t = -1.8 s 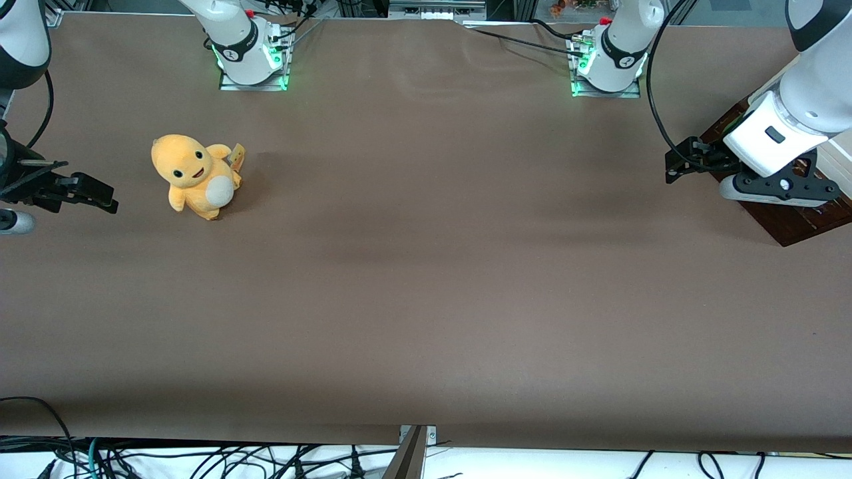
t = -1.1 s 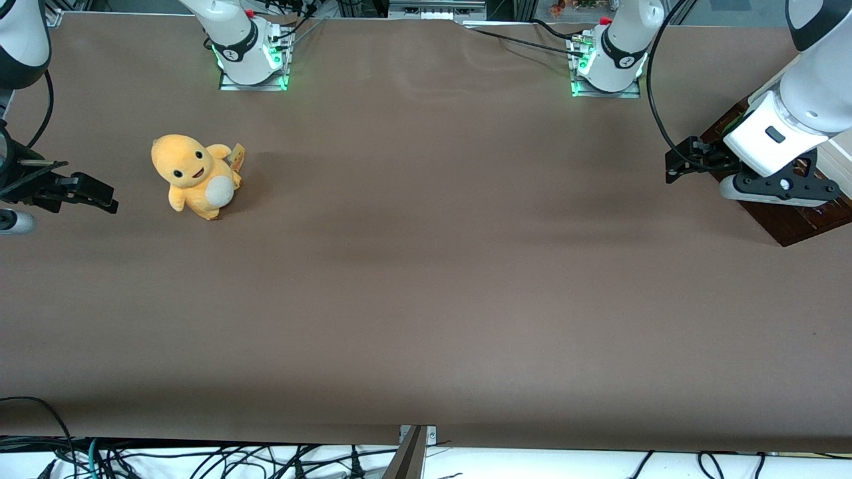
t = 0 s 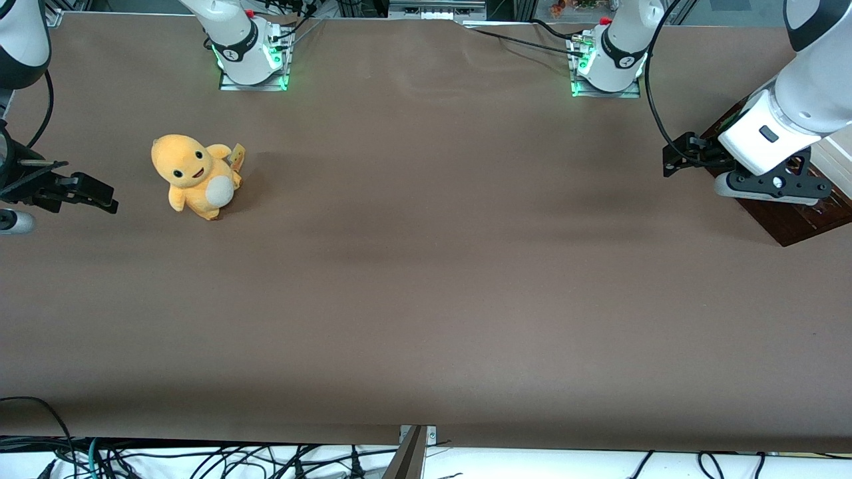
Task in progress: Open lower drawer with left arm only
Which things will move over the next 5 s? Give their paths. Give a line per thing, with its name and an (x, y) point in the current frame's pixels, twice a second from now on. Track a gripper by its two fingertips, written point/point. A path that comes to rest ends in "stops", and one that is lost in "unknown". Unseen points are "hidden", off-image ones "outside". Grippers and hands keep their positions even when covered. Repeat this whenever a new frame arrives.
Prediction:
gripper: (666, 172)/(719, 177) (682, 171)/(738, 173) (715, 193)/(773, 187) (721, 205)/(770, 189) (737, 194)/(780, 176) (751, 188)/(789, 170) (750, 179)/(778, 164) (759, 170)/(776, 160) (769, 166)/(776, 162) (768, 167)/(774, 163) (762, 171)/(768, 167)

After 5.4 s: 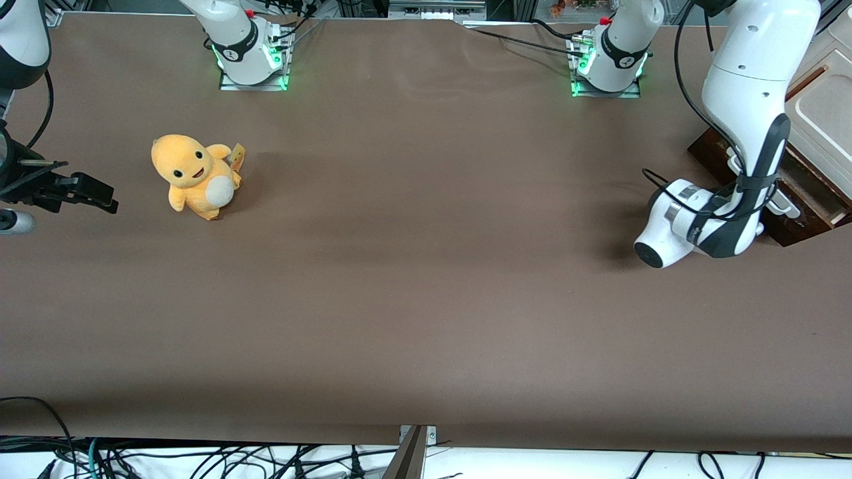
dark wooden lower drawer with white handle: (800, 169) (786, 175) (782, 178) (780, 179) stops
gripper: (753, 177)/(759, 174) (738, 182)/(743, 178) (732, 185)/(737, 181) (730, 186)/(736, 182) (724, 189)/(737, 180) (713, 196)/(744, 179) (667, 205)/(702, 188) (642, 209)/(689, 195) (629, 223)/(681, 220) (654, 203)/(710, 202) (675, 186)/(729, 187)

